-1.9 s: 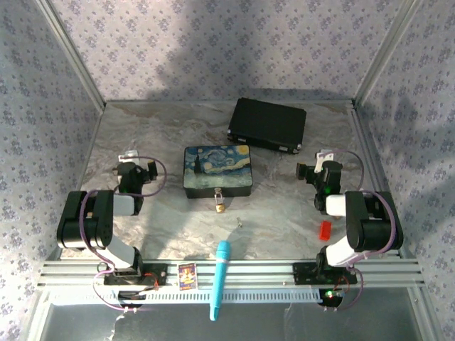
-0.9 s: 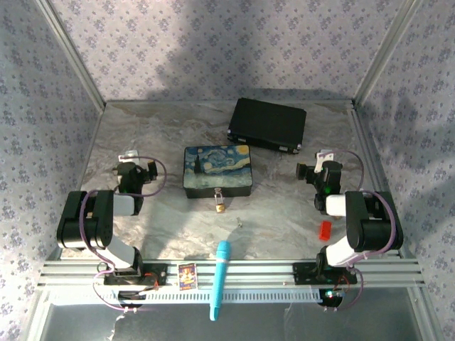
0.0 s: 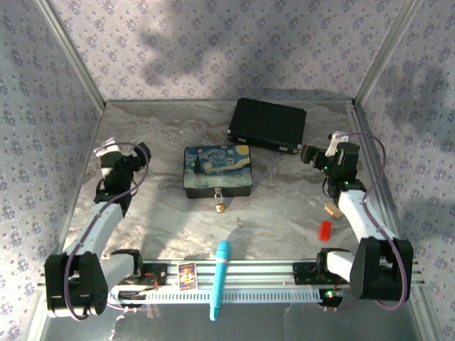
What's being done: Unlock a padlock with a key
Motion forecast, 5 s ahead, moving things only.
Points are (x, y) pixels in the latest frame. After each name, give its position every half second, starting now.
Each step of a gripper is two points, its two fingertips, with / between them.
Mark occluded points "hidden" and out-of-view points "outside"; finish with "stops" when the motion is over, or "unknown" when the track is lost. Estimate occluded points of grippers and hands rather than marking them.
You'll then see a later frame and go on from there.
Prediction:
small silver key: (240, 223) (240, 223) (240, 223) hidden hidden hidden (235, 195) (230, 189) (227, 187) stops
robot's left gripper: (111, 159)/(133, 145) (156, 184)/(173, 169) (184, 196)/(201, 183) (188, 201)/(206, 189) (188, 201)/(206, 189) (201, 196)/(217, 188) (219, 180)/(228, 176) (218, 176)/(223, 173) (220, 175)/(220, 175) (216, 172)/(216, 172) (217, 173)/(217, 172)
robot's right gripper: (310, 145)/(334, 149) (272, 174)/(295, 175) (240, 207)/(256, 203) (235, 221)/(245, 218) (239, 220)/(240, 220) (244, 215)/(245, 215) (238, 192)/(238, 192) (233, 185)/(233, 185) (229, 184)/(229, 184) (229, 180)/(234, 180) (226, 181)/(229, 181)

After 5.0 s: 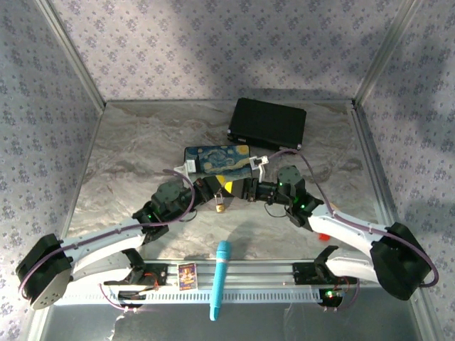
small silver key: (224, 187) (223, 186) (229, 187) (240, 195) (244, 199) (243, 201) (243, 205) (241, 211) (236, 212) (235, 209) (234, 207)
robot's left gripper: (217, 173)/(217, 172) (217, 172)/(217, 172) (204, 181)/(215, 171) (201, 195)/(212, 191) (211, 197)/(223, 195) (213, 199)/(222, 197) (217, 199)/(222, 198) (218, 200)/(223, 197) (221, 198)/(225, 195) stops
robot's right gripper: (226, 181)/(229, 181) (226, 180)/(226, 180) (231, 182)/(231, 182) (246, 191)/(246, 191) (248, 199)/(248, 199) (248, 199)/(248, 199) (246, 201)/(247, 201) (245, 211)/(245, 211) (239, 211)/(239, 212) (237, 208)/(238, 208) (238, 206)/(238, 206)

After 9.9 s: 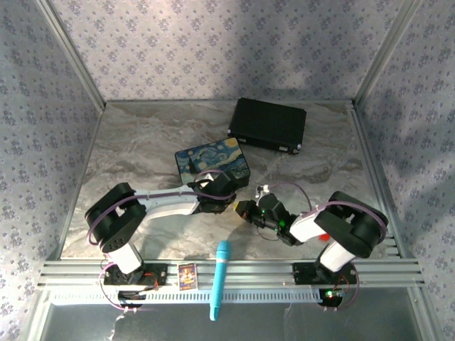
robot's left gripper: (224, 196)/(227, 192) (217, 204)/(231, 191) (218, 198)/(225, 191) (218, 196)/(222, 193) (217, 195)/(218, 194) (221, 194)/(222, 193) stops

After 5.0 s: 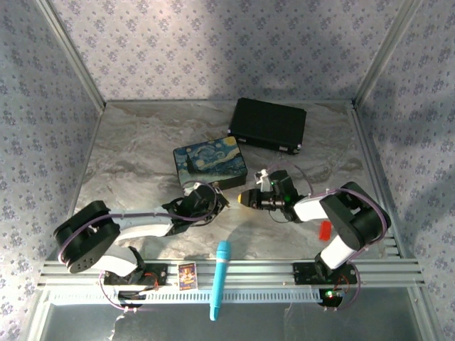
Starry Night tin box: (210, 166) (210, 166) (205, 166) (196, 165) (195, 165) stops
brass padlock: (222, 197) (221, 199) hidden hidden hidden hidden hidden (199, 202) stops
small silver key: (228, 206) (226, 208) hidden hidden hidden hidden hidden (198, 212) hidden (198, 213) (198, 213)
robot's left gripper: (220, 197)/(221, 196) (218, 198)/(219, 197) (209, 199)/(211, 199) (195, 198)/(197, 198) (193, 201)/(198, 202) (195, 206)/(201, 207) (176, 195)/(203, 191) (159, 199)/(179, 186) (154, 202)/(172, 186) (154, 203)/(172, 188) (152, 193)/(172, 178)
robot's right gripper: (238, 195)/(242, 196) (240, 179)/(253, 180) (235, 163)/(249, 162) (226, 164)/(241, 162) (225, 165)/(239, 162) (225, 165)/(239, 162) (226, 160)/(248, 157) (209, 184)/(228, 177) (193, 206)/(209, 199) (196, 203)/(207, 198) (194, 199)/(200, 197)

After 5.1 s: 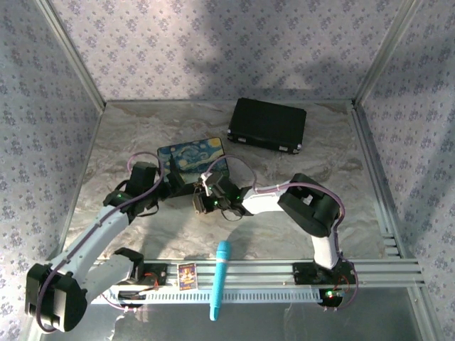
Starry Night tin box: (193, 168) (198, 168) (202, 169) (205, 170) (206, 169) (207, 167) (207, 167) (207, 167) (202, 162) (193, 156) (193, 156)
brass padlock: (198, 202) (204, 199) (210, 197) (216, 195) (221, 191) (226, 186) (230, 182) (234, 185) (251, 192) (263, 198) (267, 200)
small silver key: (198, 213) (203, 213) (208, 211) (212, 208) (217, 202) (221, 196) (226, 191) (230, 195) (248, 202) (261, 207) (264, 207)
robot's left gripper: (152, 192)/(172, 178) (159, 162)/(184, 162) (188, 167)/(201, 180) (194, 169)/(204, 181) (198, 166)/(208, 178) (198, 167)/(208, 178) (198, 167)/(208, 178) (191, 162)/(208, 175) (178, 161)/(199, 171) (157, 160)/(181, 166) (147, 157)/(173, 162)
robot's right gripper: (195, 199)/(200, 198) (205, 196)/(207, 196) (213, 196)/(214, 196) (214, 194)/(215, 194) (219, 187)/(220, 187) (224, 181)/(225, 181) (229, 178)/(230, 179) (233, 184)/(234, 185) (252, 192)/(254, 192) (263, 197)/(267, 197) (268, 194)/(280, 195)

